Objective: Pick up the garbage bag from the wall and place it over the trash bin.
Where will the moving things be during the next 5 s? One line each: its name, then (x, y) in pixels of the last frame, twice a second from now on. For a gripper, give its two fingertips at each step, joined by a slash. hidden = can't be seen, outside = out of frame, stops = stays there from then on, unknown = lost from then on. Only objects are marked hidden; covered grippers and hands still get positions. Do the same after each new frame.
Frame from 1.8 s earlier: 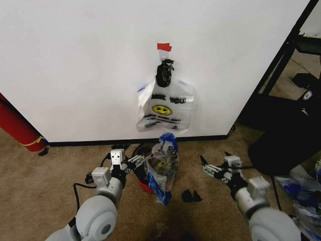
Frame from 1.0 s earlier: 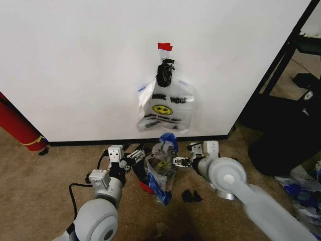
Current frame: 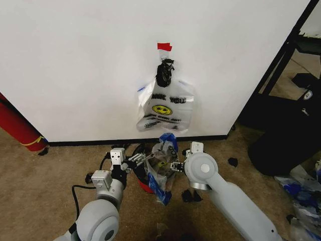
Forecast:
translucent plastic bag with blue handles: (162, 167) (162, 167) (162, 167) (162, 167) (162, 168) (162, 167) (165, 162) (167, 160) (169, 162) stops
black mesh trash bin with red band: (157, 167) (157, 167) (157, 167) (157, 167) (156, 168) (156, 166) (156, 161) (159, 158) (160, 160) (160, 163) (160, 163)
robot's left gripper: (122, 146)/(143, 145) (123, 148)/(144, 147) (125, 150)/(146, 149) (126, 150)/(146, 150) (126, 151)/(147, 151) (126, 152)/(147, 151) (126, 149)/(147, 149) (131, 133)/(153, 136) (149, 130)/(170, 135) (154, 136)/(172, 142) (161, 142)/(168, 143)
robot's right gripper: (193, 170)/(175, 166) (184, 169)/(166, 165) (187, 171)/(171, 168) (180, 171)/(171, 168) (174, 170)/(174, 170) (172, 170)/(172, 170) (175, 162)/(175, 162) (179, 159)/(179, 159) (181, 159)/(180, 159) stops

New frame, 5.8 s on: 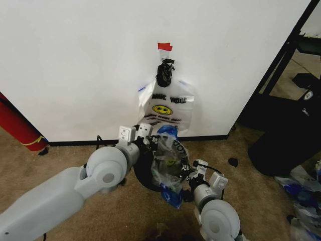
translucent plastic bag with blue handles: (171, 164) (163, 160) (157, 155) (157, 155) (161, 151) (163, 149) (161, 149) (160, 148) (160, 148) (164, 148) (164, 147)
black mesh trash bin with red band: (160, 165) (159, 162) (159, 156) (160, 156) (164, 153) (166, 151) (165, 151) (164, 151) (164, 150) (167, 148) (168, 147)
robot's left gripper: (158, 136)/(158, 136) (142, 129)/(142, 129) (124, 137)/(124, 137) (123, 138)/(127, 138) (127, 142)/(142, 144) (143, 155)/(163, 157) (146, 161)/(164, 161) (150, 162)/(161, 162) (154, 161)/(154, 161) (153, 164)/(153, 164) (145, 166)/(145, 166)
robot's right gripper: (182, 162)/(182, 162) (182, 161)/(182, 161) (181, 154)/(180, 154) (181, 154)/(181, 154) (184, 152)/(184, 152) (187, 149)/(187, 149) (185, 149)/(185, 149) (185, 149)/(185, 149) (184, 148)/(184, 148) (187, 148)/(187, 147) (189, 147)/(189, 147)

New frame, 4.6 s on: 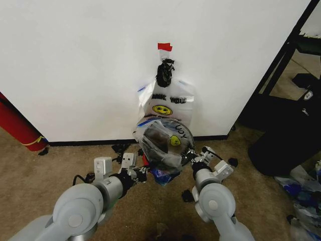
black mesh trash bin with red band: (168, 147) (168, 147) (168, 149) (172, 149) (172, 149) (172, 149) (173, 150) (173, 150) (173, 150) (172, 151) (175, 148)
robot's left gripper: (150, 166)/(150, 166) (144, 165)/(144, 165) (142, 167)/(144, 167) (129, 164)/(141, 165) (145, 155)/(148, 156) (160, 153)/(160, 153) (170, 147)/(171, 147) (178, 152)/(178, 153) (171, 154)/(171, 154) (168, 153)/(168, 153) (171, 142)/(171, 142)
robot's right gripper: (189, 147)/(189, 147) (189, 148)/(189, 147) (189, 149)/(188, 149) (195, 149)/(195, 149) (193, 149)/(193, 149) (192, 147)/(192, 147) (195, 149)/(195, 149) (195, 148)/(195, 148) (194, 147)/(194, 147) (193, 148)/(193, 148) (196, 145)/(196, 145)

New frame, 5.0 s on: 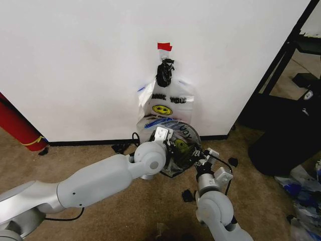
black mesh trash bin with red band: (175, 148) (174, 150) (173, 150) (172, 150) (172, 150) (172, 150) (171, 151) stops
robot's left gripper: (171, 142)/(171, 142) (173, 141)/(174, 141) (169, 147)/(169, 147) (171, 143)/(171, 143) (172, 131)/(172, 131) (172, 138)/(172, 138) (169, 136)/(169, 136) (172, 143)/(172, 143) (173, 144)/(173, 144) (171, 145)/(171, 145) (177, 153)/(177, 153)

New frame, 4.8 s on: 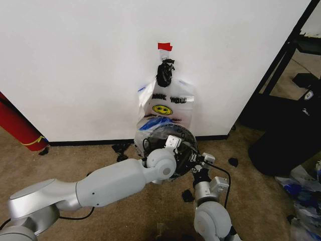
translucent plastic bag with blue handles: (166, 149) (165, 150) (164, 151) (164, 152) (163, 152) (163, 151) (164, 152) (165, 153) (166, 153) (166, 155) (166, 157)
black mesh trash bin with red band: (170, 152) (170, 153) (168, 154) (168, 154) (167, 154) (167, 154) (167, 154) (168, 155) (170, 155) (168, 158) (168, 160)
robot's left gripper: (175, 150)/(176, 150) (177, 156)/(177, 156) (176, 156)/(176, 156) (179, 164)/(179, 164) (183, 163)/(183, 163) (176, 157)/(176, 157) (172, 152)/(172, 152) (170, 153)/(170, 153) (174, 150)/(176, 151) (157, 132)/(171, 134) (129, 126)/(147, 124)
robot's right gripper: (193, 147)/(193, 147) (192, 147)/(192, 147) (191, 148)/(190, 148) (190, 148)/(190, 148) (190, 149)/(190, 149) (191, 148)/(190, 148) (190, 149)/(190, 148) (190, 149)/(190, 149) (191, 150)/(191, 150) (188, 153)/(188, 153) (189, 155)/(188, 155)

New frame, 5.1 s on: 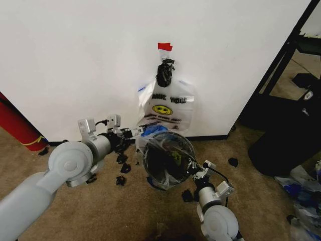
translucent plastic bag with blue handles: (166, 157) (168, 156) (167, 156) (165, 157) (165, 157) (165, 158) (165, 159) (165, 160) (164, 162) (162, 165) (160, 167)
black mesh trash bin with red band: (169, 160) (170, 159) (172, 158) (169, 159) (169, 159) (169, 159) (169, 160) (169, 162) (167, 164) (164, 167) (162, 169)
robot's left gripper: (128, 129)/(146, 126) (133, 135)/(144, 131) (140, 136)/(142, 135) (138, 137)/(138, 137) (143, 141)/(145, 141) (124, 138)/(135, 137) (108, 117)/(126, 115) (74, 132)/(95, 128) (41, 145)/(69, 140) (46, 149)/(75, 145) (49, 149)/(77, 145)
robot's right gripper: (189, 155)/(189, 155) (192, 154)/(192, 154) (192, 153)/(192, 153) (190, 153)/(190, 153) (190, 152)/(190, 152) (189, 154)/(189, 154) (195, 156)/(195, 156) (191, 157)/(191, 157) (186, 156)/(186, 156) (183, 160)/(183, 160) (183, 162)/(182, 162)

